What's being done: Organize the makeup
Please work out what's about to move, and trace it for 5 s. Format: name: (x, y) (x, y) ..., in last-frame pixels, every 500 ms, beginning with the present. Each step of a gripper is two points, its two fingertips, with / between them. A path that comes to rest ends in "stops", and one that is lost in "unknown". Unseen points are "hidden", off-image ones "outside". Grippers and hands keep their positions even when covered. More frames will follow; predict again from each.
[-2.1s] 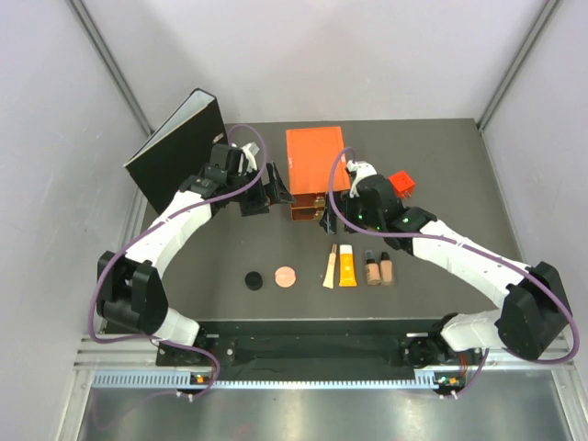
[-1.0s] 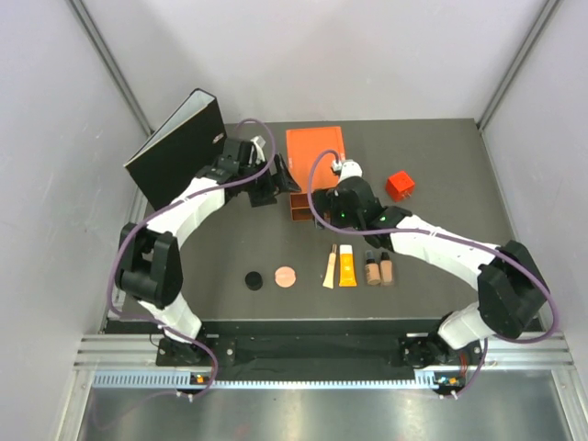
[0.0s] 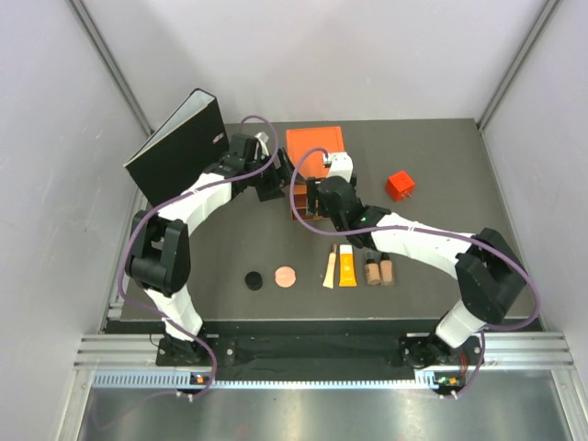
clear drawer with gold handle: (318, 195) (319, 195) (320, 195) (321, 195) (325, 199) (331, 209) (334, 215) (335, 221) stops
robot's right gripper: (310, 197)/(335, 195) (310, 204)/(334, 201) (317, 202)/(328, 200) (317, 203)/(329, 201) (325, 213)/(337, 211) (332, 228)/(343, 226) (334, 233)/(345, 231) (335, 239)/(346, 237) (329, 249)/(355, 243) (346, 250)/(376, 243) (371, 261)/(399, 262)

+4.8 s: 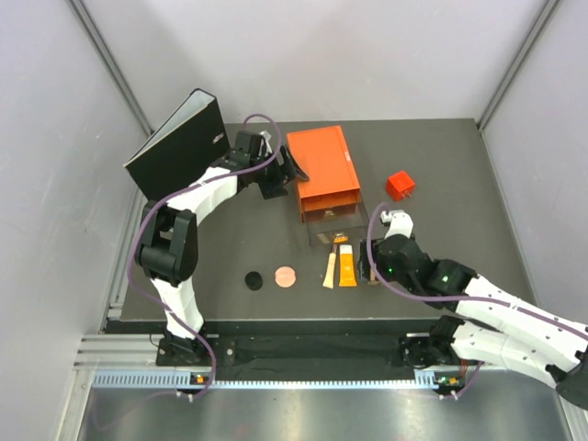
foundation bottle with black cap: hidden hidden (387, 269) (389, 256) (391, 239) (384, 217) (358, 210) (331, 211) (315, 218) stops
foundation bottle with clear cap: (372, 268) (372, 268) (372, 268) (376, 268) (380, 268) (386, 267) (384, 267) (380, 267) (377, 267) (381, 267) (385, 267)
robot's right gripper: (359, 264)/(387, 260) (383, 260)/(409, 264) (381, 264)/(399, 267) (383, 267)/(391, 269) (391, 249)/(399, 251) (387, 206)/(396, 207) (354, 205)/(363, 205) (326, 206)/(334, 206) (308, 212)/(318, 211) (304, 212)/(323, 210) (345, 199)/(370, 199)

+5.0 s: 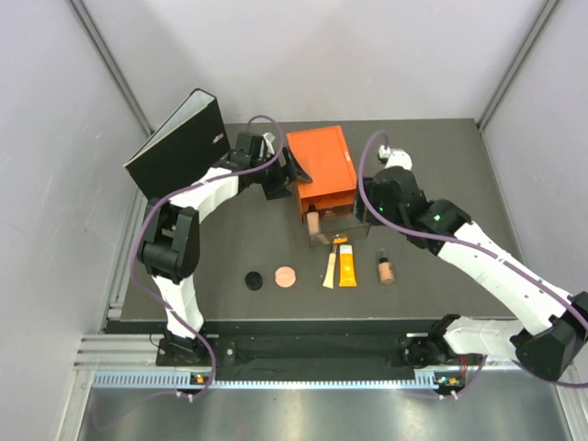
foundation bottle with clear cap: (385, 267) (382, 267) (380, 267) (385, 262) (386, 226) (369, 205) (340, 210) (328, 215) (333, 221) stops
robot's right gripper: (354, 207)/(378, 208) (374, 258)/(394, 259) (375, 274)/(388, 275) (381, 270)/(389, 270) (389, 224)/(399, 225) (363, 211)/(372, 211) (334, 211)/(343, 210) (324, 220)/(333, 219) (318, 218)/(334, 216) (324, 207)/(351, 204) (352, 257)/(378, 254)

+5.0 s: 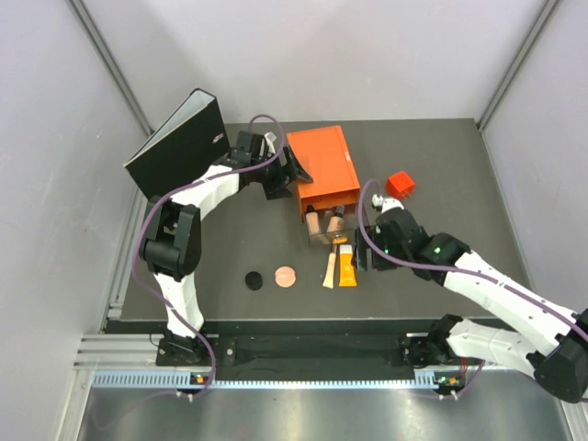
orange tube with white cap: (347, 266) (347, 266) hidden hidden hidden (354, 242) hidden hidden hidden (347, 216) (347, 216)
robot's right gripper: (353, 261)/(379, 257) (343, 268)/(366, 264) (340, 273)/(355, 270) (334, 271)/(335, 270) (343, 283)/(344, 283) (355, 250)/(357, 250) (368, 217)/(369, 217) (350, 209)/(352, 209) (335, 214)/(361, 209) (339, 211)/(365, 206) (335, 268)/(348, 263)

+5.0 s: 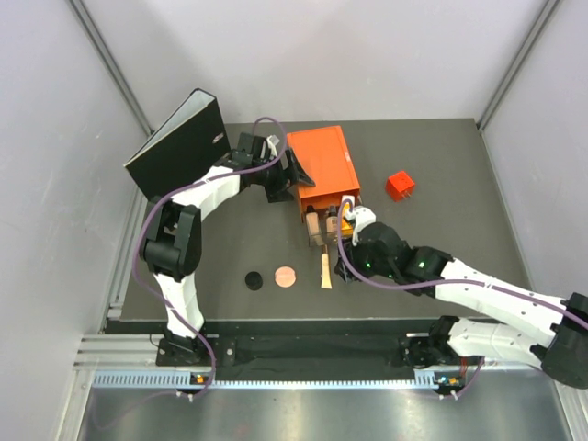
slim beige tube: (325, 267) hidden (327, 265) (328, 263) (336, 259) hidden hidden hidden (336, 258) stops
robot's right gripper: (335, 268)/(348, 263) (319, 285)/(331, 279) (315, 286)/(327, 280) (319, 278)/(324, 276) (329, 279)/(329, 279) (327, 279)/(350, 269) (327, 265)/(344, 261) (331, 269)/(341, 267) (332, 268)/(341, 265) (328, 248)/(329, 248) (323, 251)/(348, 244)

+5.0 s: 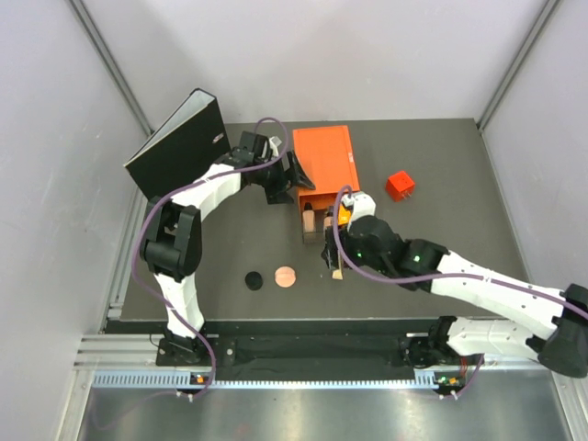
slim beige tube: (336, 258) (336, 258) (336, 258) hidden hidden (317, 239) (340, 194) (314, 202) (311, 213) (315, 219) (318, 220)
robot's right gripper: (323, 253)/(349, 245) (342, 269)/(367, 263) (330, 276)/(353, 271) (325, 267)/(331, 265) (323, 278)/(324, 278) (320, 257)/(321, 256) (345, 212)/(346, 212) (327, 219)/(328, 218) (317, 224)/(336, 212) (314, 212)/(331, 202) (308, 205)/(314, 202)

